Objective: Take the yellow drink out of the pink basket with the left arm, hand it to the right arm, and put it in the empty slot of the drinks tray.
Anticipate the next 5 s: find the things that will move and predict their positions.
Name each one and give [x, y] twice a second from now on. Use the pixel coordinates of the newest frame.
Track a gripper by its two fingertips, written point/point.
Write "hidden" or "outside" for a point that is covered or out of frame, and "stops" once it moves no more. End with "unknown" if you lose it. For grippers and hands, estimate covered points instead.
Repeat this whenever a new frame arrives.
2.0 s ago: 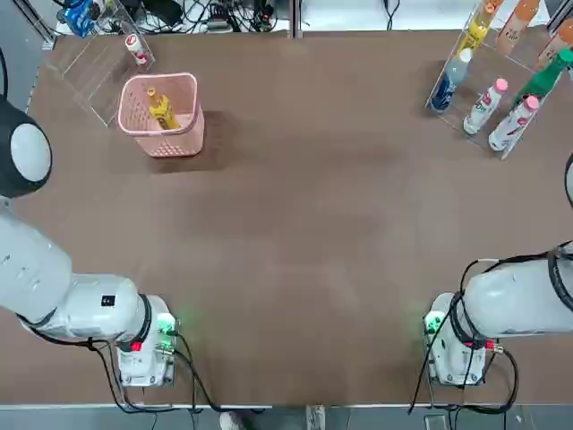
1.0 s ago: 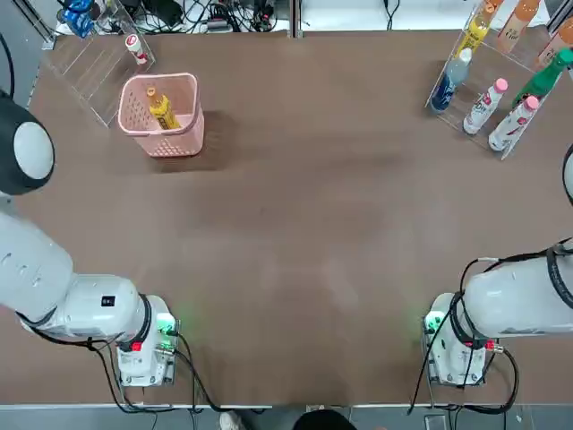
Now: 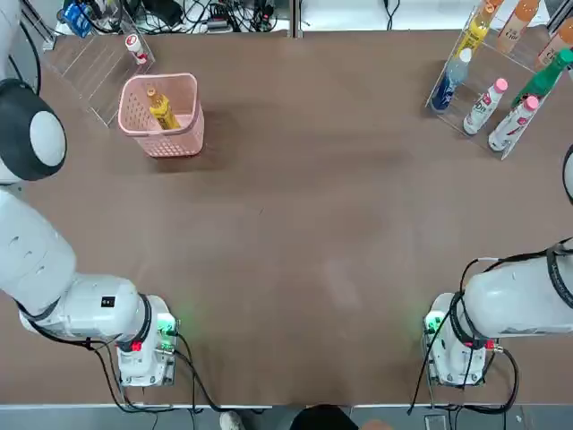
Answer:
left gripper: [97, 18]/[125, 7] [115, 32]/[143, 21] [131, 51]/[160, 44] [142, 69]/[169, 62] [147, 80]/[173, 72] [146, 86]/[172, 79] [145, 93]/[170, 86] [146, 96]/[168, 90] [148, 97]/[167, 90] [146, 95]/[163, 91] [147, 96]/[163, 92]

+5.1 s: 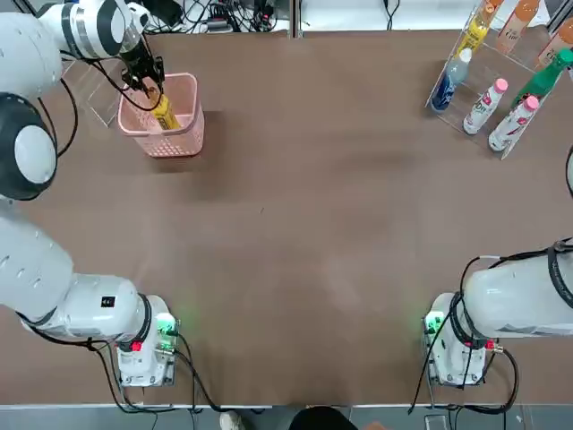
yellow drink bottle: [164, 114] [164, 114] [164, 114] [164, 114] [164, 114] [164, 114] [164, 110] [162, 99] [158, 84] [154, 68] [152, 54]
left gripper: [147, 96]/[163, 92] [148, 99]/[163, 94] [148, 99]/[163, 94] [148, 99]/[162, 95] [148, 99]/[161, 95] [148, 99]/[160, 95] [147, 95]/[159, 91] [144, 83]/[156, 79] [139, 64]/[150, 60] [134, 46]/[145, 42] [131, 29]/[143, 24]

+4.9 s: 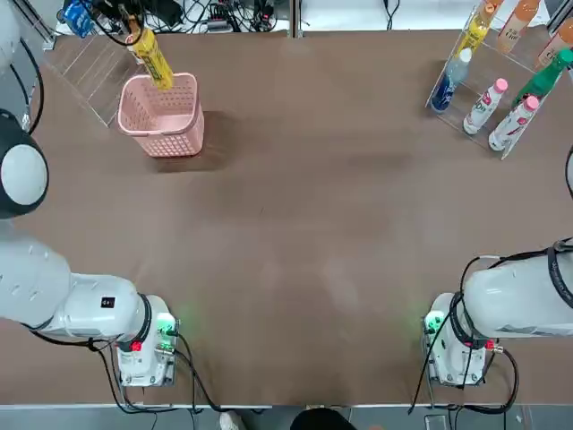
yellow drink bottle: [150, 56] [160, 45] [175, 43] [194, 51] [215, 61] [237, 71] [252, 80] [266, 92] [280, 104] [290, 105] [296, 109]
left gripper: [130, 31]/[141, 27] [138, 19]/[150, 15] [153, 16]/[165, 12] [174, 23]/[187, 19] [199, 34]/[212, 30] [225, 45]/[237, 41] [242, 57]/[254, 55] [258, 71]/[270, 69] [274, 86]/[285, 84] [283, 88]/[295, 86] [290, 94]/[301, 91]

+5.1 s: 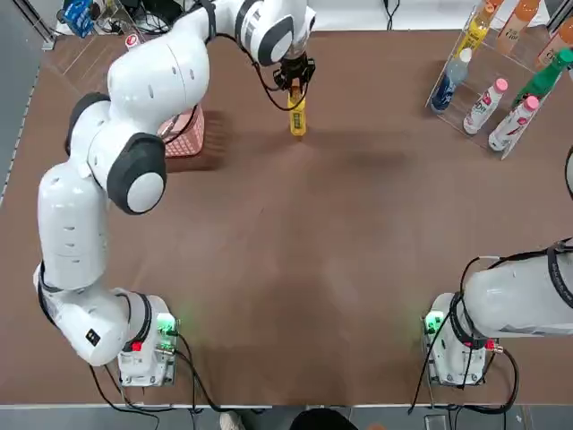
left gripper: [291, 95]/[303, 92] [295, 100]/[307, 98] [295, 101]/[309, 99] [289, 95]/[313, 89] [253, 57]/[282, 48] outside outside outside outside outside outside
right gripper: outside outside outside outside outside outside [347, 46]/[380, 43] [313, 67]/[342, 67] [295, 83]/[320, 82] [292, 91]/[315, 91] [294, 94]/[313, 94]

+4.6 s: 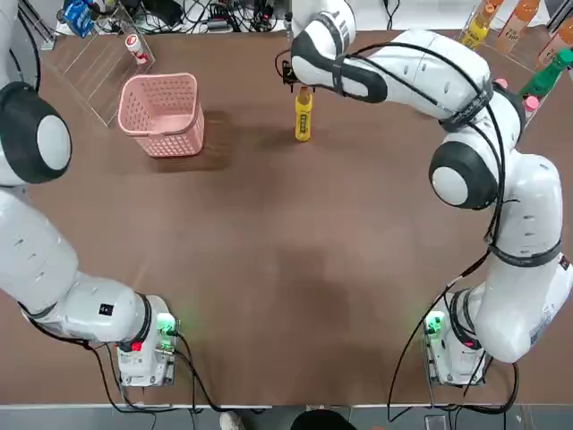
yellow drink bottle: [304, 114] [304, 114] [304, 113] [308, 109] [325, 93] [369, 59] [433, 42] [492, 33] [509, 20] [525, 21] [524, 25]
right gripper: [292, 92]/[314, 92] [295, 95]/[313, 95] [297, 95]/[311, 95] [303, 90]/[315, 90] [321, 70]/[333, 70] [367, 28]/[381, 28] outside outside outside outside outside

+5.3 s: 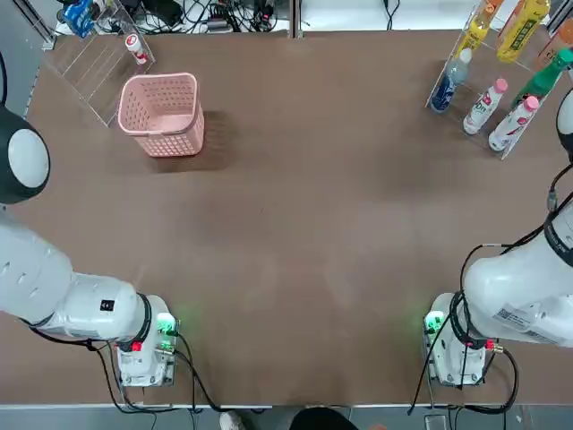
yellow drink bottle: [524, 25] [521, 28] [516, 32] [513, 39] [509, 46] [506, 50] [504, 53] [499, 59] stops
right gripper: outside outside [532, 0]/[544, 4] [527, 8]/[541, 11] [522, 15]/[535, 18] [518, 19]/[531, 23] [517, 23]/[530, 26] [513, 27]/[527, 31] [510, 22]/[532, 28] [508, 18]/[536, 25] outside

